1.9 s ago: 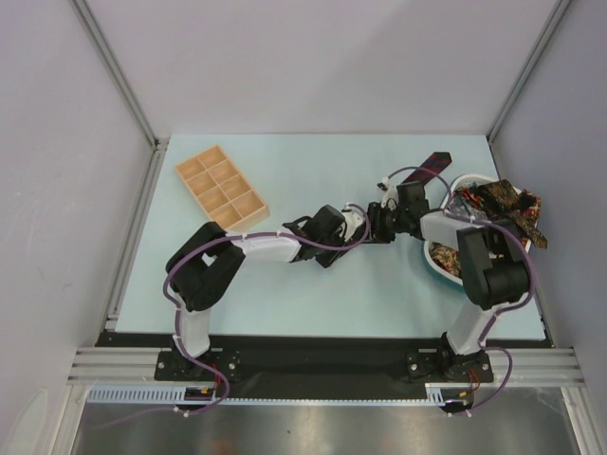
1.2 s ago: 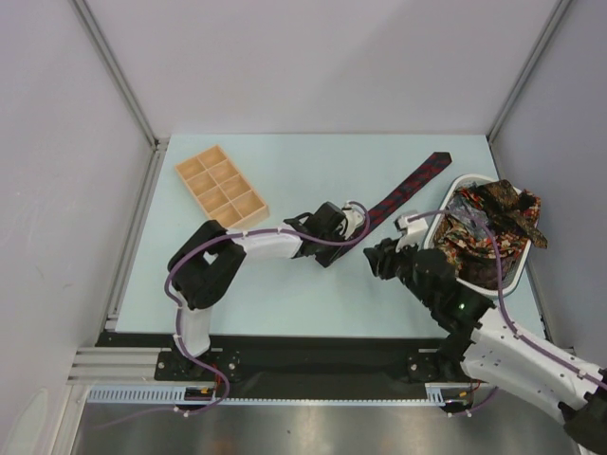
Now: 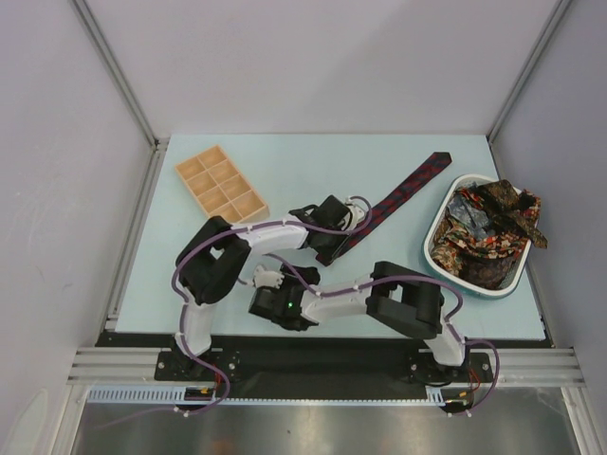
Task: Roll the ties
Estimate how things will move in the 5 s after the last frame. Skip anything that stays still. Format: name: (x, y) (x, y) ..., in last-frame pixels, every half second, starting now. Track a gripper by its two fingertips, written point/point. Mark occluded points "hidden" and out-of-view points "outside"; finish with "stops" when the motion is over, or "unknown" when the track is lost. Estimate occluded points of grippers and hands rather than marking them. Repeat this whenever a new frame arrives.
robot's left gripper: (329, 252)/(335, 257) (329, 252)/(335, 257) (329, 252)/(334, 257) (327, 251)/(336, 258) (299, 222)/(324, 233) (252, 217)/(278, 211) (254, 221)/(279, 214) (281, 229)/(308, 233) (311, 225)/(335, 239) (319, 236)/(340, 254) (322, 243)/(340, 262)
robot's right gripper: (307, 283)/(314, 268) (317, 269)/(323, 256) (321, 264)/(325, 251) (327, 259)/(328, 254) (326, 259)/(328, 254) (320, 260)/(324, 256) (320, 256)/(325, 252) (325, 251)/(329, 250) (330, 249)/(333, 250) (335, 247)/(338, 248) (335, 247)/(338, 248)

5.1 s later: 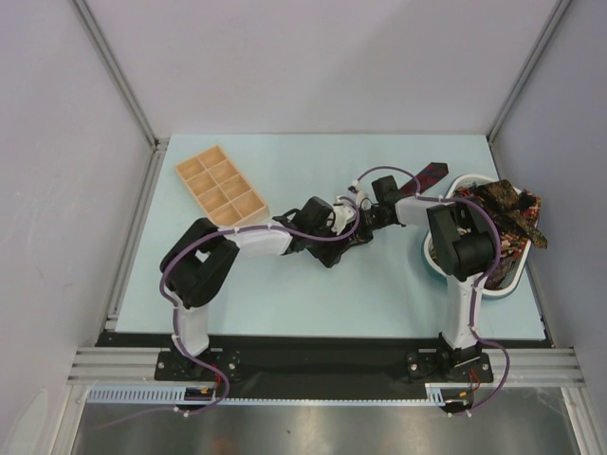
robot's left gripper: (322, 244)/(339, 261) (324, 250)/(333, 260) (321, 245)/(337, 263) (328, 240)/(344, 256) (334, 242)/(343, 250) (335, 242)/(342, 250) (335, 242)/(342, 249) (335, 243)/(341, 249) (334, 244)/(340, 251) stops
robot's right gripper: (335, 247)/(338, 247) (333, 245)/(341, 246) (339, 244)/(342, 245) (339, 244)/(342, 245) (340, 241)/(345, 243) (349, 239)/(356, 241) (372, 228)/(383, 229) (355, 251)/(372, 246) (338, 291)/(349, 282) (310, 293)/(317, 282) (315, 271)/(321, 259)

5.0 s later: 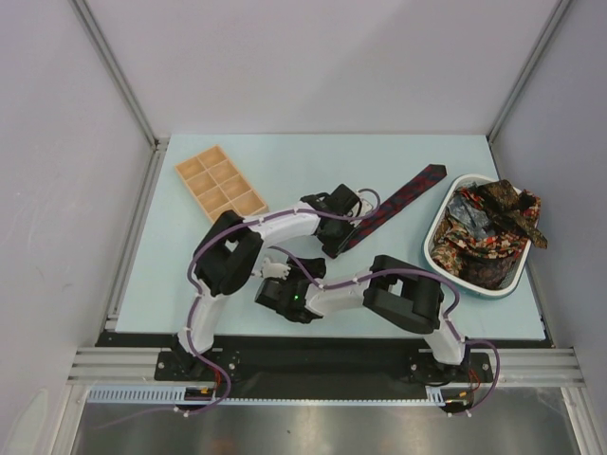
robot's left gripper: (333, 248)/(339, 253) (331, 252)/(337, 257) (331, 252)/(337, 257) (330, 251)/(337, 257) (327, 250)/(338, 260) (332, 243)/(347, 257) (337, 247)/(344, 253) (337, 249)/(343, 255) (333, 252)/(339, 258) (331, 254)/(339, 262) (308, 208)/(334, 221)
robot's right gripper: (316, 271)/(322, 259) (318, 266)/(323, 252) (326, 260)/(329, 249) (329, 258)/(332, 251) (331, 257)/(332, 252) (333, 256)/(335, 251) (333, 257)/(335, 251) (333, 258)/(336, 248) (331, 261)/(334, 248) (331, 260)/(333, 254) (331, 260)/(333, 254)

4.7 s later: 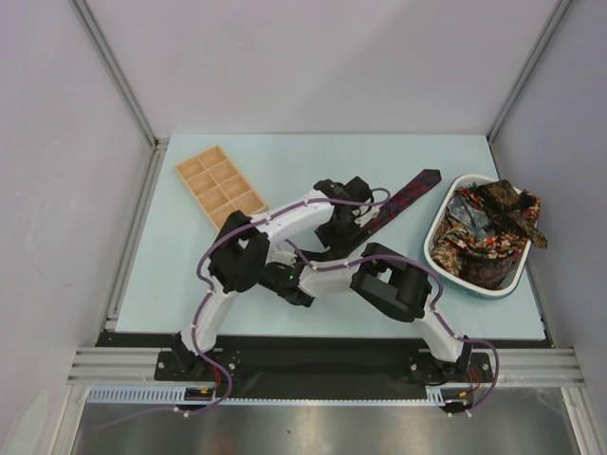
robot's left gripper: (327, 246)/(343, 261) (281, 195)/(310, 200) (253, 206)/(279, 198) (271, 217)/(298, 216) (306, 222)/(331, 237) (320, 228)/(341, 247) (330, 234)/(349, 256) (331, 241)/(344, 256) (310, 249)/(327, 265) (310, 243)/(329, 263) (317, 241)/(333, 259)
robot's right gripper: (331, 259)/(333, 254) (330, 259)/(334, 253) (327, 258)/(333, 253) (327, 251)/(332, 249) (334, 248)/(338, 249) (338, 247)/(342, 248) (338, 248)/(342, 249) (338, 248)/(342, 249) (325, 253)/(329, 253) stops

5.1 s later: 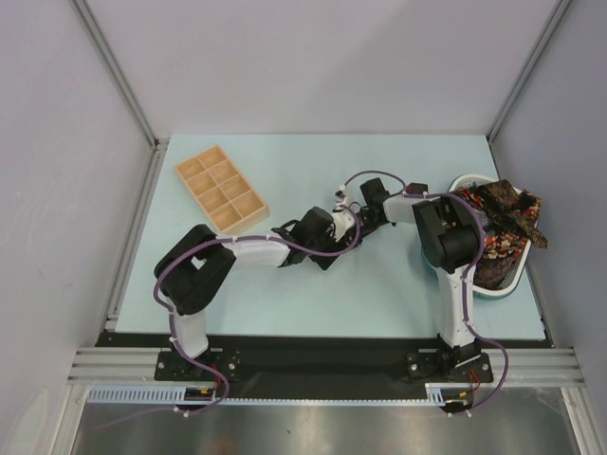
robot's right gripper: (324, 253)/(327, 254) (325, 253)/(328, 254) (331, 248)/(337, 250) (345, 238)/(349, 240) (338, 242)/(341, 243) (337, 245)/(340, 245) (337, 245)/(340, 245) (364, 235)/(370, 236) (391, 239)/(391, 239) (362, 270)/(362, 270) (330, 300)/(333, 296)

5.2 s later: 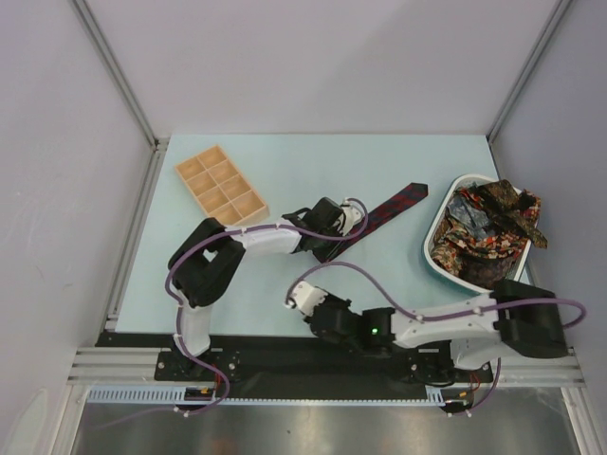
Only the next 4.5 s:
robot's left gripper: (326, 248)/(332, 255) (325, 249)/(332, 255) (322, 253)/(329, 259) (320, 259)/(327, 264) (320, 259)/(326, 264) (316, 256)/(329, 267) (313, 240)/(332, 254) (254, 209)/(283, 208) (233, 213)/(261, 203) (252, 218)/(280, 212)
robot's right gripper: (318, 298)/(321, 293) (303, 280)/(309, 269) (315, 268)/(320, 255) (317, 266)/(319, 253) (320, 263)/(321, 255) (321, 262)/(322, 255) (322, 259)/(324, 253) (322, 259)/(325, 252) (324, 253)/(330, 246) (334, 243)/(340, 240)

